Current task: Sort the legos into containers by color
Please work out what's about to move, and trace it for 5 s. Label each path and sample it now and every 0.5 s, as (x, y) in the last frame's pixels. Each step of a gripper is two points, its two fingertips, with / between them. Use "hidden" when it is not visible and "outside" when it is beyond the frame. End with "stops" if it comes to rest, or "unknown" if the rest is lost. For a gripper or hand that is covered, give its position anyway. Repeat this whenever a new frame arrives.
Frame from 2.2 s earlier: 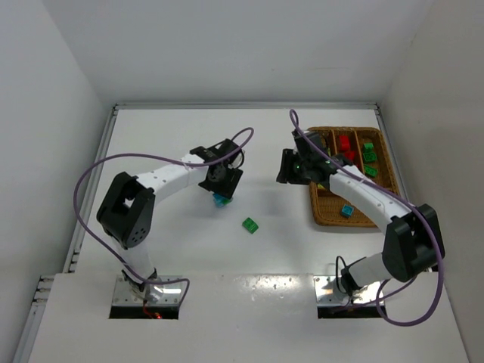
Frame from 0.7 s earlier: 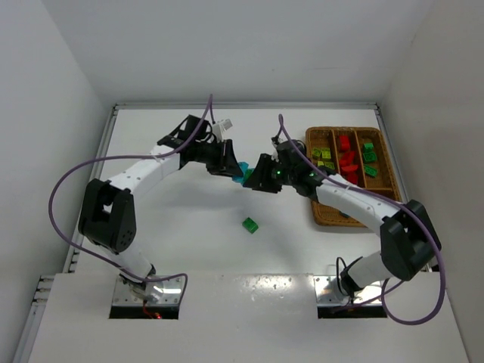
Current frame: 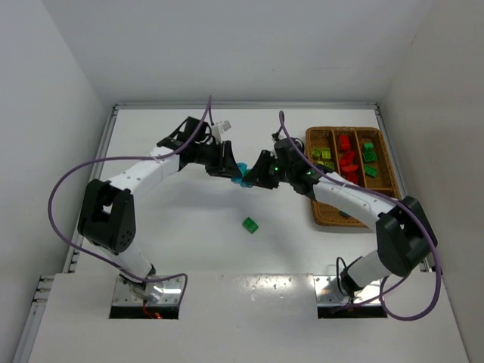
long blue lego brick: (239, 172) (237, 175) (235, 176) (234, 177) (258, 173) (324, 198) (334, 208) (337, 212) stops
rounded blue printed lego piece: (246, 180) (246, 182) (251, 190) (256, 196) stops
long green lego brick: (247, 176) (247, 178) (249, 186) (251, 193) stops
robot's left gripper: (235, 176)/(242, 175) (234, 178)/(241, 177) (233, 179)/(240, 178) (229, 180)/(236, 179) (257, 174)/(264, 174) (325, 198)/(332, 200) (330, 196)/(345, 199) (266, 191)/(284, 198) (222, 186)/(245, 189) (237, 183)/(257, 188) (246, 187)/(255, 190)
robot's right gripper: (244, 179)/(249, 180) (243, 176)/(248, 178) (245, 180)/(246, 180) (249, 190)/(258, 194) (298, 159)/(317, 169) (358, 160)/(374, 178) (362, 166)/(378, 184) (329, 160)/(347, 174) (271, 195)/(291, 201) (270, 200)/(289, 206) (272, 200)/(291, 206)

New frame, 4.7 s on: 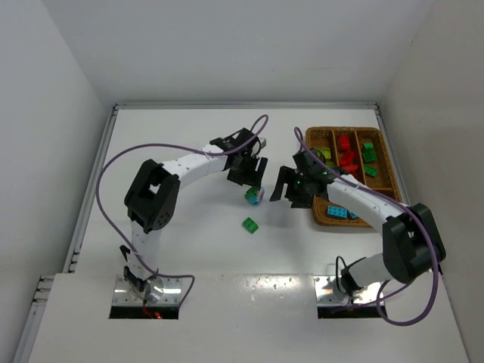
rounded blue printed lego piece: (256, 195) (255, 193) (253, 191) (253, 189) (259, 190) (310, 196) (351, 202) (345, 203) (337, 200) hidden hidden
long green lego brick: (251, 193) (250, 191) (247, 188) (247, 185) (247, 186) (263, 186) (277, 187) (283, 188) (284, 191) (274, 200) hidden
robot's left gripper: (243, 184)/(260, 189) (249, 186)/(253, 187) (244, 185)/(247, 186) (247, 181)/(250, 181) (245, 184)/(248, 184) (242, 178)/(245, 178) (278, 182)/(281, 183) (284, 180)/(287, 181) (282, 183)/(285, 183) (271, 192)/(274, 192) (271, 188)/(273, 188)
robot's right gripper: (272, 199)/(290, 205) (271, 199)/(289, 205) (257, 191)/(273, 196) (254, 186)/(264, 191) (255, 186)/(261, 189) (314, 177)/(321, 182) (352, 200)/(359, 205) (338, 185)/(350, 194) (286, 186)/(299, 182) (279, 195)/(291, 185) (265, 198)/(273, 190)

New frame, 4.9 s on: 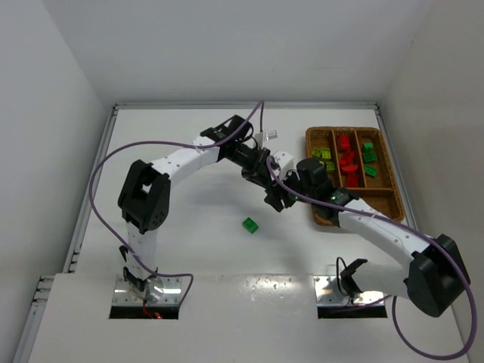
small green lego brick: (250, 225) (250, 225) (250, 225) (250, 225) (250, 225) (250, 225) (250, 225) (250, 225) hidden (361, 171) (373, 160)
robot's left gripper: (271, 188)/(273, 188) (268, 186)/(270, 186) (247, 178)/(264, 176) (227, 179)/(247, 177) (219, 184)/(241, 185) (216, 192)/(239, 196) (188, 188)/(212, 183) (185, 186)/(208, 179) stops
robot's right gripper: (265, 198)/(275, 188) (265, 195)/(271, 189) (286, 189)/(294, 186) (363, 164)/(369, 169) (375, 159)/(383, 165) (366, 146)/(384, 159) (257, 213)/(276, 205) (246, 234)/(261, 222) (260, 208)/(266, 205) (363, 170)/(368, 175) (373, 165)/(378, 170)

